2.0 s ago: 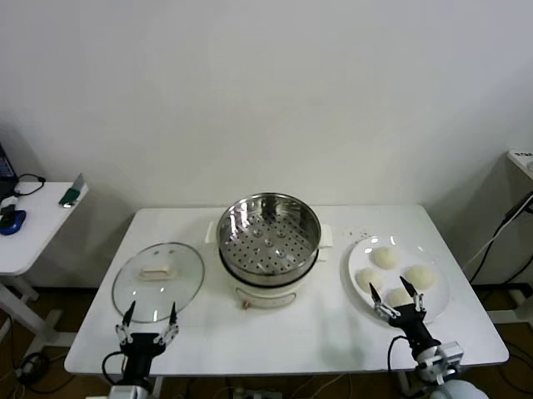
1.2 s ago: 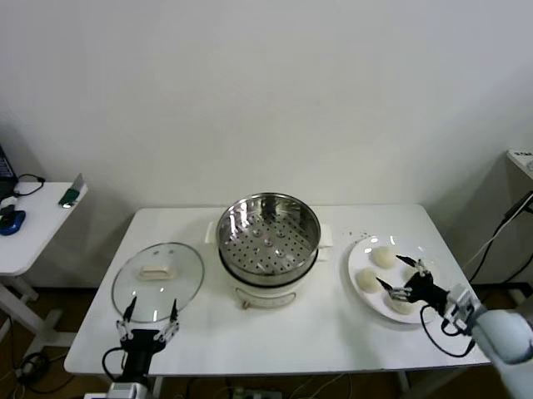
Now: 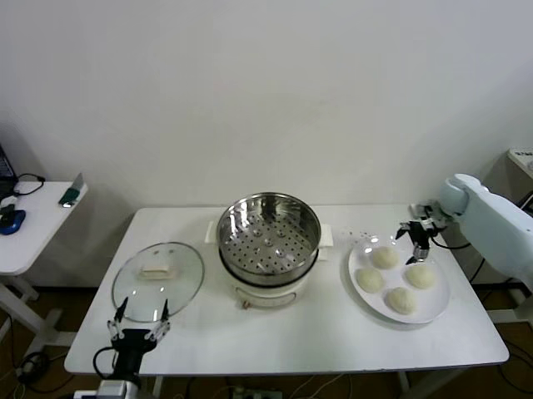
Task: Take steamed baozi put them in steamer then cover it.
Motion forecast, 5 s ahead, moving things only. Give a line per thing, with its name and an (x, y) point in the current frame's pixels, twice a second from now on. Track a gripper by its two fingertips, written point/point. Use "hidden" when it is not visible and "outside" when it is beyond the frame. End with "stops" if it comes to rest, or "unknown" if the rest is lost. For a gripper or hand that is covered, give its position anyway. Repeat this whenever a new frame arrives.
white baozi: (385, 258) (385, 258) (385, 258) (384, 258) (384, 253) (365, 213) (313, 186) (287, 199) (268, 220) stops
robot's left gripper: (126, 297)/(165, 298) (126, 296)/(165, 298) (126, 297)/(165, 298) (126, 297)/(165, 299) (125, 299)/(164, 300) (125, 300)/(165, 302) (126, 304)/(165, 305) (124, 307)/(163, 308) stops
robot's right gripper: (399, 240)/(408, 265) (389, 243)/(399, 267) (384, 245)/(394, 269) (385, 250)/(393, 270) (385, 246)/(394, 265) (362, 205)/(376, 222) (302, 175)/(324, 186) (265, 199)/(290, 201) (259, 220)/(282, 219) (257, 220)/(285, 219) (262, 206)/(291, 207)

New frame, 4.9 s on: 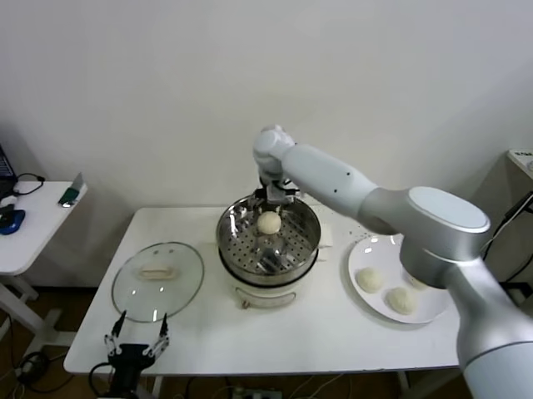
white baozi: (369, 280) (369, 280) (369, 280) (369, 280) (369, 280) (369, 280) (370, 271) (358, 225) (307, 193) (262, 211) (245, 228)
robot's left gripper: (125, 310)/(164, 312) (129, 308)/(169, 310) (129, 309)/(169, 312) (128, 312)/(168, 314) (127, 315)/(167, 317) (128, 314)/(168, 317) (128, 314)/(168, 317) (135, 314)/(174, 317) (137, 313)/(176, 316) (134, 314)/(173, 318) (134, 317)/(173, 320)
robot's right gripper: (259, 210)/(287, 209) (300, 200)/(330, 210) (367, 224)/(386, 249) (383, 257)/(393, 284) (372, 264)/(379, 290) (370, 270)/(375, 293) (370, 266)/(376, 287) (360, 217)/(366, 238) (307, 180)/(312, 202) (254, 202)/(260, 223) (244, 226)/(249, 247)

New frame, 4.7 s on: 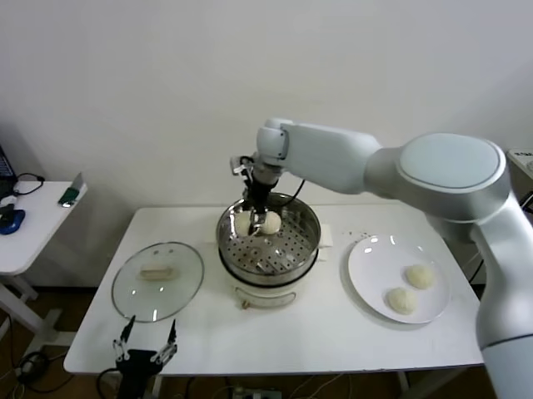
white baozi: (246, 223) (244, 231) (243, 239) (242, 244) stops
white baozi: (402, 300) (402, 300) (402, 300) (402, 300) (402, 300) (402, 300) (402, 300) (402, 300) (400, 298) (387, 268) (360, 225)
robot's right gripper: (247, 214)/(252, 236) (243, 231)/(248, 252) (245, 230)/(252, 254) (274, 209)/(283, 234) (341, 216)/(353, 244) (392, 259)/(406, 288) (405, 284)/(419, 313) (400, 287)/(413, 315) (399, 290)/(410, 313) (390, 267)/(405, 288) (350, 217)/(375, 230)

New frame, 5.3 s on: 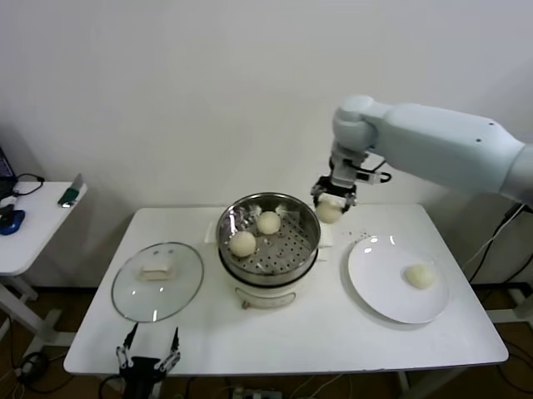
white baozi: (329, 210) (287, 238) (270, 257) (269, 262) stops
robot's right gripper: (317, 208)/(344, 216) (268, 235)/(296, 236) (258, 265)/(285, 262) (257, 267)/(289, 263) (263, 250)/(295, 248) (309, 212)/(337, 228) (381, 222)/(397, 248) (419, 253)/(431, 280) (428, 262)/(438, 289) (420, 265)/(429, 291) (420, 266)/(428, 288)

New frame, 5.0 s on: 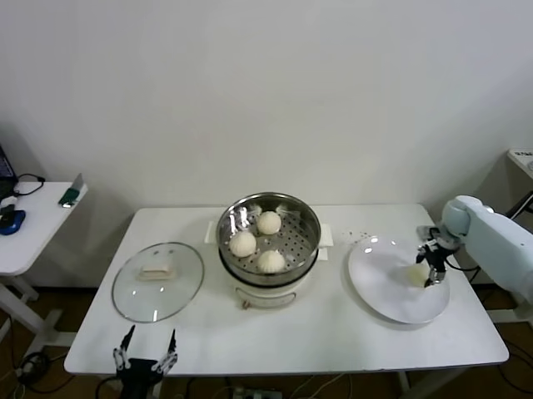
white baozi: (420, 274) (385, 229) (342, 203) (297, 214) (292, 235) (294, 241) stops
robot's left gripper: (134, 324)/(173, 328) (141, 319)/(179, 324) (147, 317)/(185, 323) (146, 318)/(184, 324) (144, 317)/(182, 321) (144, 316)/(182, 321) (145, 315)/(183, 320) (141, 311)/(180, 317) (133, 300)/(173, 304) (124, 291)/(163, 299) (125, 274)/(152, 293)
robot's right gripper: (420, 266)/(428, 288) (398, 229)/(404, 251) (347, 188)/(352, 210) (302, 203)/(307, 226) (296, 225)/(301, 247) (296, 227)/(301, 252) (298, 216)/(304, 241) (305, 188)/(305, 216) (322, 175)/(309, 201) (351, 177)/(327, 195) (383, 202)/(355, 211)

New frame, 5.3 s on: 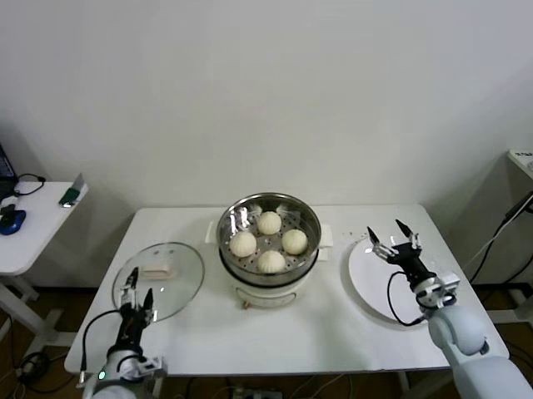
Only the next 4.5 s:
glass lid with cream handle: (157, 282) (157, 282) (157, 282) (157, 282) (156, 282) (146, 280) (130, 277) (134, 265) (174, 242) (229, 230)
robot's left gripper: (136, 268)/(152, 288) (151, 261)/(157, 280) (154, 253)/(157, 272) (156, 245)/(158, 264) (157, 252)/(159, 261) (152, 255)/(152, 257) (130, 250)/(131, 252) (122, 236)/(123, 238) (167, 211)/(168, 213) (224, 197)/(225, 200)
robot's right gripper: (396, 219)/(367, 226) (401, 236)/(372, 242) (403, 241)/(374, 247) (402, 245)/(373, 252) (402, 248)/(373, 255) (403, 247)/(375, 254) (405, 246)/(376, 253) (402, 246)/(374, 254) stops

